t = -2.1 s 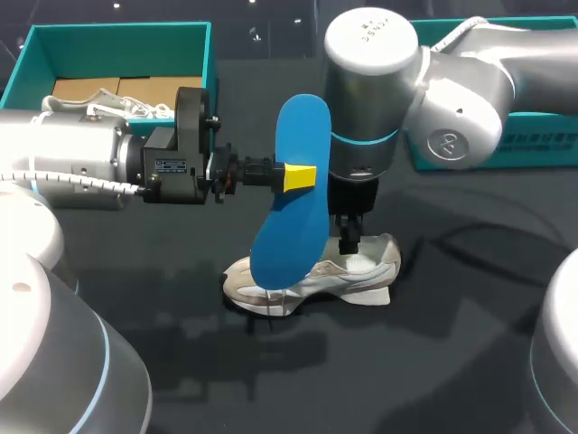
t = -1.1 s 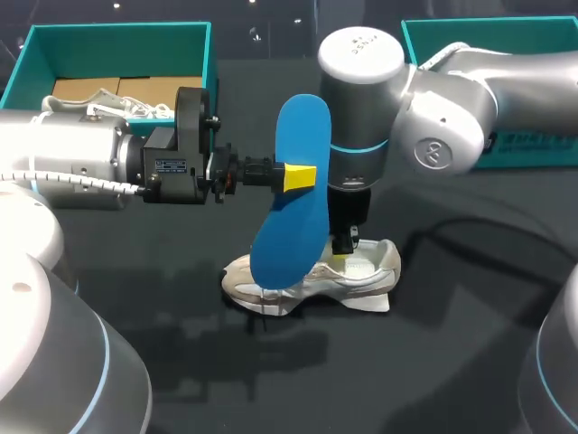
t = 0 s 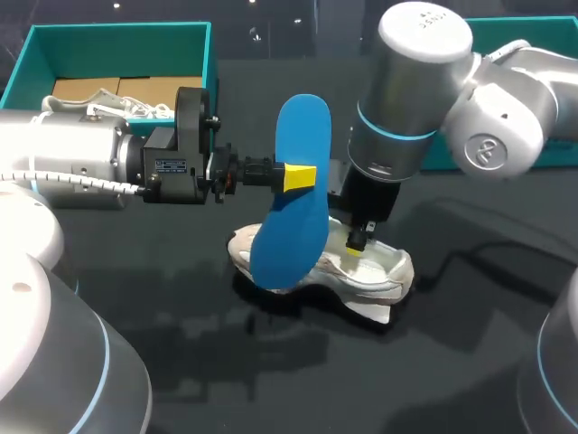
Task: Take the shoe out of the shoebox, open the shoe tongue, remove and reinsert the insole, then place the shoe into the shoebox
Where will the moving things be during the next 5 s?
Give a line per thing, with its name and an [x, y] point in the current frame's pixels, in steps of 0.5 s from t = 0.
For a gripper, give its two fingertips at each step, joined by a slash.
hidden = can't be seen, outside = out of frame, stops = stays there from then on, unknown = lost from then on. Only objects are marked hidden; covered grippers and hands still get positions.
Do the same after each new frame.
white sneaker: [322, 266] [322, 259] [325, 253] [322, 256] [318, 263] stops
black and blue insole: [295, 195] [295, 195] [295, 195] [295, 195] [295, 195] [295, 195] [295, 195] [297, 166] [297, 160] [297, 154] [297, 148]
robot's left gripper: [314, 175]/[315, 176] [314, 175]/[315, 176] [314, 175]/[315, 176] [314, 175]/[315, 176] [314, 175]/[315, 176] [314, 175]/[315, 176] [314, 175]/[315, 176] [315, 158]/[316, 160] [317, 143]/[317, 146] [322, 138]/[322, 142] [318, 159]/[318, 163]
robot's right gripper: [352, 256]/[352, 254] [352, 258]/[354, 257] [351, 263]/[353, 262] [341, 267]/[344, 267] [336, 277]/[338, 277] [330, 281]/[340, 281] [323, 258]/[367, 266] [340, 251]/[383, 267] [357, 219]/[390, 245] [356, 193]/[384, 226] [366, 160]/[383, 202]

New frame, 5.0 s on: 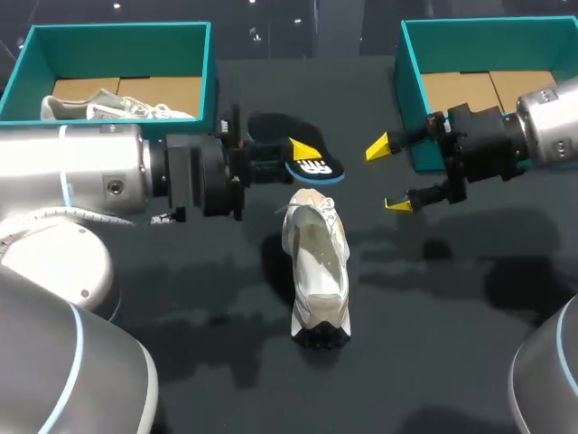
black and blue insole: [297, 148] [295, 152] [293, 148] [302, 147] [317, 154] [327, 151] [335, 150] [338, 152] [338, 157] [335, 165] [331, 175]
robot's left gripper: [318, 159]/[318, 163] [320, 167]/[320, 170] [313, 161]/[313, 163] [321, 171]/[321, 173] [332, 175]/[332, 177] [343, 172]/[343, 174] [350, 171]/[349, 173] [354, 176]/[354, 178] [336, 151]/[333, 174] [293, 121]/[280, 158] [284, 92]/[263, 135]
robot's right gripper: [366, 160]/[383, 202] [368, 154]/[382, 197] [357, 131]/[364, 175] [353, 129]/[357, 169] [344, 129]/[345, 168] [332, 138]/[332, 162] [328, 144]/[328, 156] [329, 151]/[329, 153] [328, 155]/[328, 157] [325, 165]/[325, 167] [320, 175]/[320, 177]

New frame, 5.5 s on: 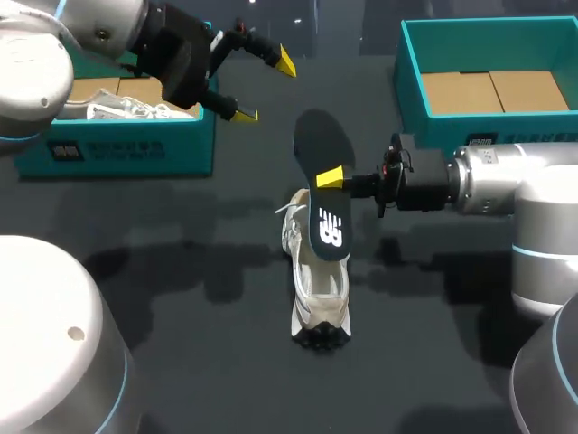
robot's left gripper: [291, 77]/[258, 116] [323, 58]/[277, 92] [352, 68]/[295, 88] [364, 88]/[306, 95] [365, 88]/[304, 90] [339, 85]/[278, 95] [316, 81]/[262, 106] [302, 84]/[255, 115] [280, 103]/[242, 136] [268, 123]/[241, 155] [276, 137]/[258, 174]

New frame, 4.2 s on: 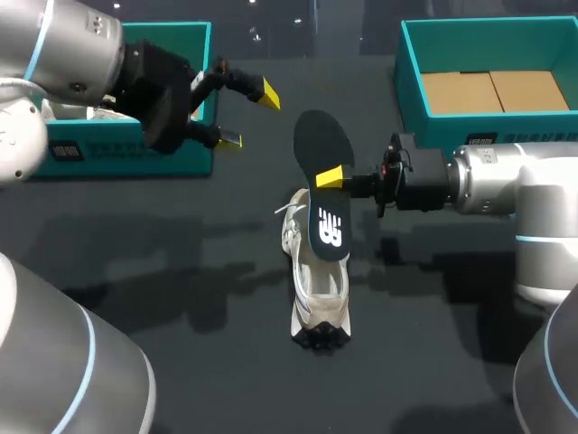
black and blue insole: [326, 184] [324, 184] [314, 186] [309, 187] [304, 189] [302, 188] [296, 188] [288, 189] [281, 193] [275, 196] [269, 205]
robot's left gripper: [275, 107]/[242, 142] [265, 124]/[242, 158] [283, 142]/[269, 180] [300, 154]/[295, 178] [311, 162]/[308, 177] [318, 167]/[316, 175] [316, 170]/[316, 172] [299, 172]/[298, 175] [305, 189]/[304, 192] [299, 188]/[298, 191] [302, 213]/[301, 216]
robot's right gripper: [315, 184]/[315, 186] [315, 184]/[315, 186] [302, 184]/[301, 186] [297, 187]/[297, 189] [293, 186]/[293, 189] [288, 186]/[288, 188] [310, 179]/[308, 194] [350, 178]/[346, 211] [357, 187]/[356, 208] [356, 199]/[366, 203] [366, 240]/[375, 218]

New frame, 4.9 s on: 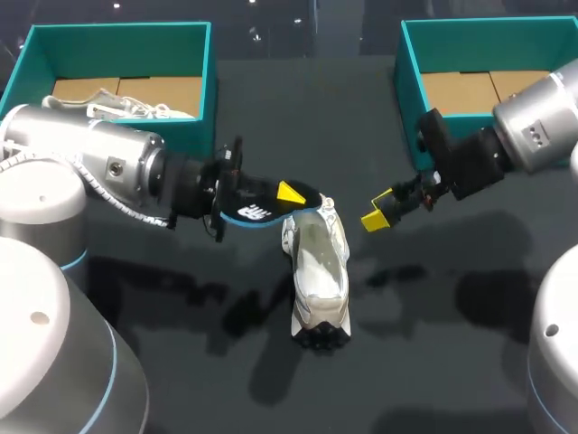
black and blue insole: [269, 202] [268, 216] [270, 261] [277, 273] [291, 269] [299, 270] [305, 271] [310, 273] [316, 274] [320, 275] [322, 274]
robot's left gripper: [303, 206]/[302, 210] [298, 218]/[297, 221] [304, 273]/[303, 277] [306, 281]/[305, 285] [323, 280]/[322, 283] [325, 279]/[324, 283] [328, 279]/[327, 282] [334, 281]/[334, 284] [342, 279]/[342, 283] [344, 278]/[344, 282] [338, 277]/[338, 281]
robot's right gripper: [363, 228]/[373, 211] [361, 251]/[368, 221] [370, 283]/[372, 242] [371, 295]/[376, 251] [369, 304]/[370, 260] [362, 306]/[362, 262] stops

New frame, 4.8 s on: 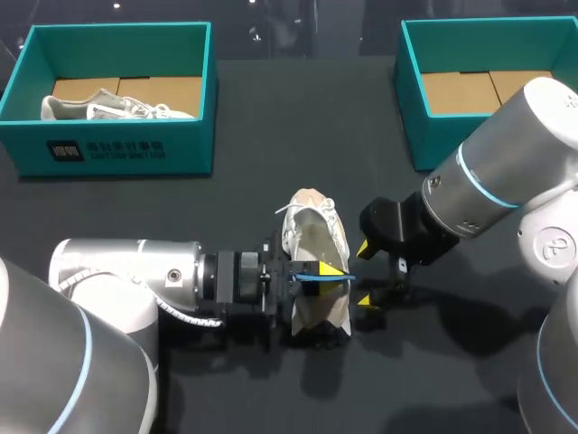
black and blue insole: [323, 276] [321, 272] [319, 268] [318, 265] [317, 263] [316, 257] [318, 254] stops
robot's left gripper: [342, 279]/[342, 283] [334, 277]/[334, 280] [332, 273]/[332, 276] [335, 259]/[335, 280] [335, 268]/[334, 281] [328, 274]/[328, 277] [333, 268]/[332, 274] [335, 265]/[334, 282] [331, 275]/[331, 278] [336, 265]/[336, 277] [333, 275]/[333, 282]

